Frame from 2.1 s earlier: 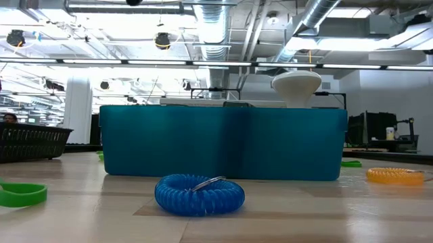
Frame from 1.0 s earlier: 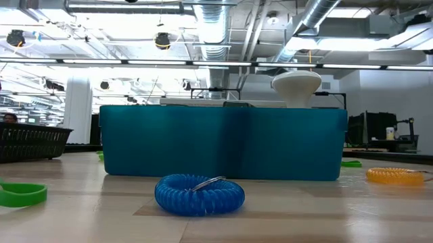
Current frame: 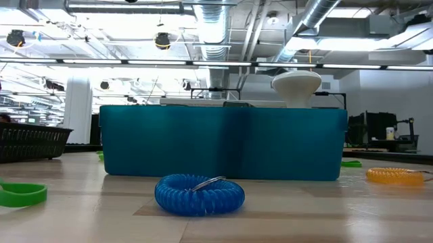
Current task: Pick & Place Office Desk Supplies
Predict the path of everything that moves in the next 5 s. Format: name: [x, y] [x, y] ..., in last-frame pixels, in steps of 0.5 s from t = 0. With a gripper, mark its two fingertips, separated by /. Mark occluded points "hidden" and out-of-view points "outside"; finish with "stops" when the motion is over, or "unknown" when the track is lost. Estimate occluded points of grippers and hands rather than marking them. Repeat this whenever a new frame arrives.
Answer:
robot's right gripper: outside outside outside outside outside outside outside outside outside [371, 73]/[374, 79] [352, 91]/[355, 97]

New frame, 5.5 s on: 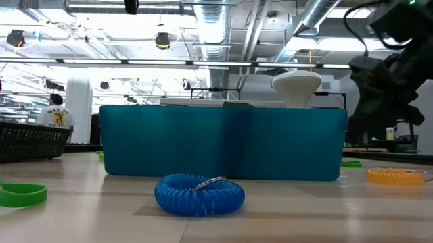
green silicone wristband: [344, 163] [344, 163] [344, 163] [357, 164] hidden hidden hidden hidden hidden hidden hidden
robot's right gripper: [350, 127]/[354, 131] [350, 153]/[356, 156] [356, 166]/[361, 167] [365, 166]/[365, 166] [383, 139]/[383, 139] outside outside outside outside outside outside

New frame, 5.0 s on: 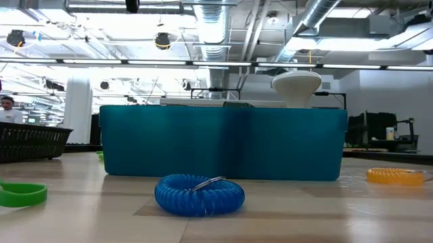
robot's left gripper: outside outside [163, 6]/outside [144, 52]/[152, 38] [157, 31]/[162, 21] [119, 89]/[129, 86] [108, 124]/[121, 124] [92, 142]/[106, 142] [91, 152]/[104, 151] [97, 152]/[108, 150] [98, 155]/[103, 154]

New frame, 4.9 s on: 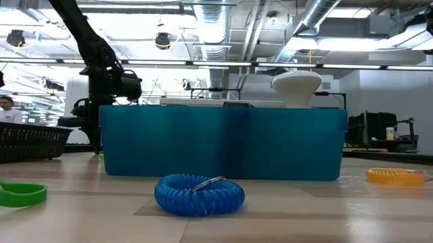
green silicone wristband: [109, 153] hidden hidden hidden [162, 81] [187, 51] hidden hidden hidden hidden hidden
robot's left gripper: [98, 155]/[104, 154] [100, 153]/[101, 153] [114, 137]/[114, 137] [121, 118]/[121, 118] [158, 70]/[158, 70] [198, 32]/[198, 32] outside outside outside stops
robot's right gripper: outside outside outside outside [404, 61]/[412, 73] [357, 7]/[361, 23] outside outside outside outside outside

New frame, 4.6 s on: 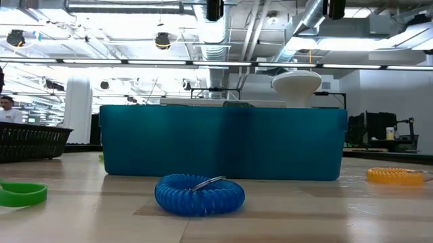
robot's left gripper: outside outside outside outside outside [191, 11]/outside [169, 32]/[172, 5] stops

